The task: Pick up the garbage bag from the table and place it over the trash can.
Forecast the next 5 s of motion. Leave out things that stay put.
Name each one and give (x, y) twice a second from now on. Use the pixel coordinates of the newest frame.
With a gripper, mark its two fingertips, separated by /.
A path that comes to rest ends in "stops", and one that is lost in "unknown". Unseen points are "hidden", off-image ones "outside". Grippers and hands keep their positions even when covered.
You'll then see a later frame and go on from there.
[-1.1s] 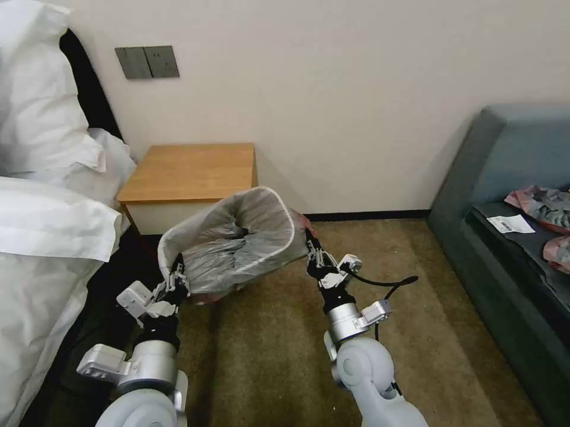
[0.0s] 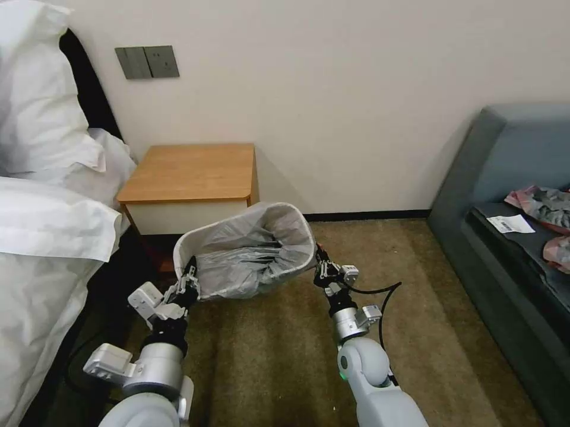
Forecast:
translucent gray garbage bag: (245, 251) (241, 256) (233, 265) (229, 273) (236, 283) (236, 285) (246, 289) (259, 294) (270, 299) stops
white rectangular trash can: (244, 252) (240, 257) (232, 266) (228, 274) (235, 283) (235, 285) (245, 288) (256, 291) (265, 294) (267, 297) (266, 300)
robot's left gripper: (186, 258)/(188, 256) (177, 260)/(179, 258) (175, 270)/(177, 268) (181, 271)/(184, 270) (188, 270)/(192, 270) (192, 272)/(196, 272) (205, 276)/(208, 276) (220, 279)/(224, 280) (231, 281)/(234, 282) (222, 277)/(225, 278) (208, 276)/(212, 276)
robot's right gripper: (319, 246)/(319, 246) (324, 247)/(319, 247) (351, 239)/(325, 243) (343, 219)/(309, 237) (284, 262)/(278, 271) (270, 289)/(270, 289) (257, 291)/(257, 291) (250, 285)/(250, 285) (247, 279)/(247, 279) (247, 284)/(247, 284) (257, 289)/(257, 289)

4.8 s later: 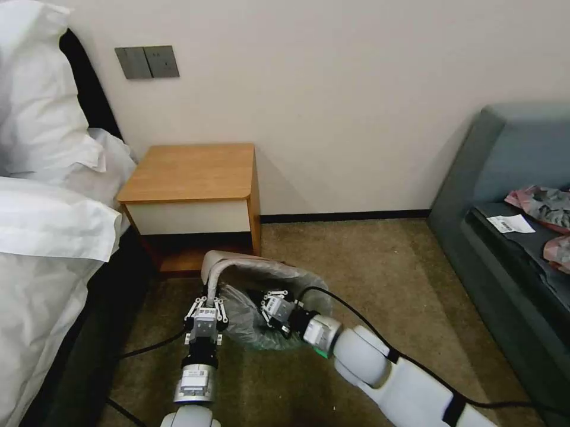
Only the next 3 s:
translucent gray garbage bag: (266, 302) (270, 303) (273, 304) (276, 313) (279, 322) (275, 316) (270, 313)
white rectangular trash can: (265, 299) (268, 302) (271, 305) (273, 314) (276, 323) (273, 321) (268, 320)
robot's left gripper: (212, 275)/(216, 276) (205, 280)/(208, 280) (215, 299)/(218, 298) (223, 311)/(226, 310) (225, 314)/(227, 314) (222, 315)/(232, 312) (209, 318)/(239, 309)
robot's right gripper: (249, 291)/(249, 291) (267, 278)/(267, 278) (315, 241)/(315, 241) (363, 238)/(362, 238) (364, 243)/(341, 246) (374, 246)/(333, 251) (371, 248)/(330, 253)

